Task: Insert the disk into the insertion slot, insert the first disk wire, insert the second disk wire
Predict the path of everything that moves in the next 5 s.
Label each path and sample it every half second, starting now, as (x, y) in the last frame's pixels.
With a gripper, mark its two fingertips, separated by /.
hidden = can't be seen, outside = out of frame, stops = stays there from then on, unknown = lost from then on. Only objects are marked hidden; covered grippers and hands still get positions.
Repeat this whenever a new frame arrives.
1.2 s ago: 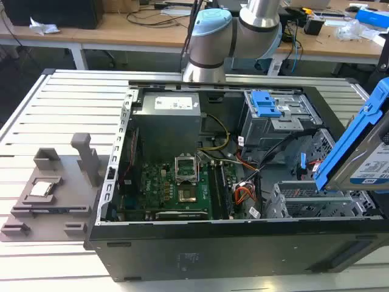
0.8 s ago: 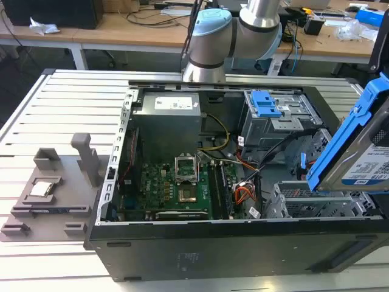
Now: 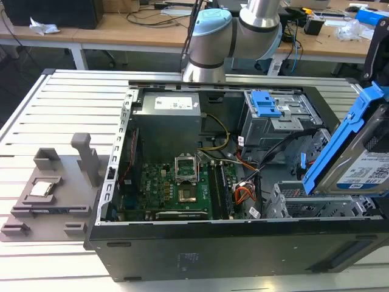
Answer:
hard disk in blue caddy: (367, 142) (362, 140) (357, 138) (352, 136) (347, 134) (344, 134) (343, 135) (341, 137) (340, 138) (339, 140) (338, 142)
gripper: (363, 127)/(377, 144) (355, 136)/(367, 153) (347, 135)/(359, 151) (342, 129)/(353, 144) (337, 121)/(347, 136) (334, 119)/(344, 134) (333, 120)/(343, 135) (332, 123)/(341, 137) (331, 124)/(340, 139) (330, 126)/(339, 140) (328, 129)/(337, 143)

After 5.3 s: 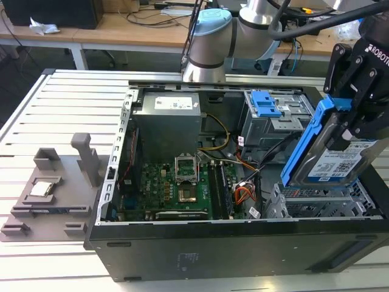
hard disk in blue caddy: (337, 144) (337, 146) (337, 149) (336, 154) (333, 160) (331, 165) (330, 167) (328, 169) (324, 177) (318, 187) (312, 197)
gripper: (327, 130)/(336, 144) (325, 131)/(334, 145) (326, 133)/(335, 148) (328, 138)/(337, 152) (326, 140)/(336, 155) (320, 148)/(330, 163) (319, 150)/(328, 165) (318, 152)/(327, 167) (317, 154)/(326, 169) (315, 156)/(324, 171) (315, 157)/(323, 172)

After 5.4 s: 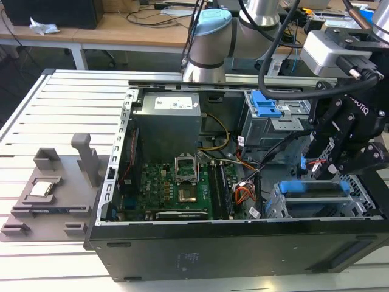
gripper: (314, 155)/(325, 174) (314, 155)/(325, 174) (314, 155)/(325, 174) (318, 164)/(319, 165) (319, 164)/(319, 165) (319, 164)/(319, 165) (325, 163)/(325, 164) (328, 164)/(329, 164) (329, 166)/(329, 166) (329, 168)/(329, 169) (329, 169)/(329, 170)

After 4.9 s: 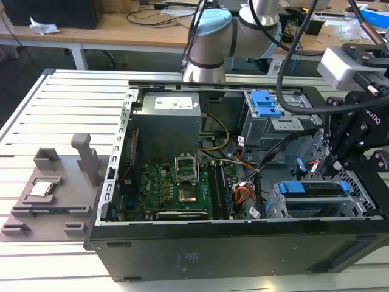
gripper: (329, 169)/(329, 169) (329, 171)/(329, 171) (330, 173)/(330, 173) (333, 174)/(334, 175) (333, 174)/(334, 175) (334, 174)/(334, 175) (334, 174)/(334, 175) (330, 169)/(337, 180) (323, 154)/(329, 164) stops

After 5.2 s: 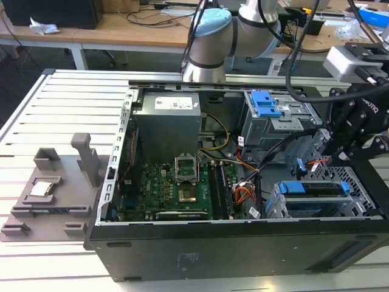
gripper: (327, 152)/(333, 161) (339, 151)/(346, 161) (341, 154)/(348, 164) (341, 155)/(348, 164) (343, 156)/(347, 162) (344, 158)/(346, 161) (344, 158)/(346, 161) (346, 155)/(348, 158) (346, 155)/(348, 158) (336, 155)/(339, 158) (329, 155)/(332, 158)

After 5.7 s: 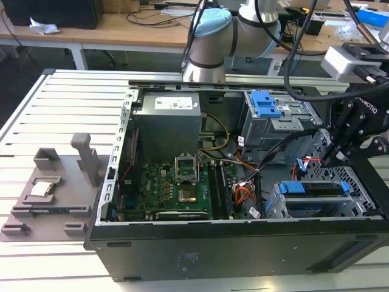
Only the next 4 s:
red and black disk power wire: (313, 162) (317, 167) (321, 173) (325, 178) (327, 180) (328, 181) (326, 179) (324, 177) (321, 175)
gripper: (330, 157)/(332, 161) (333, 163)/(336, 166) (337, 170)/(340, 173) (343, 180)/(346, 184) (346, 185)/(349, 189) (347, 186)/(349, 190) (345, 184)/(348, 188) (342, 181)/(344, 184) (336, 177)/(339, 181)

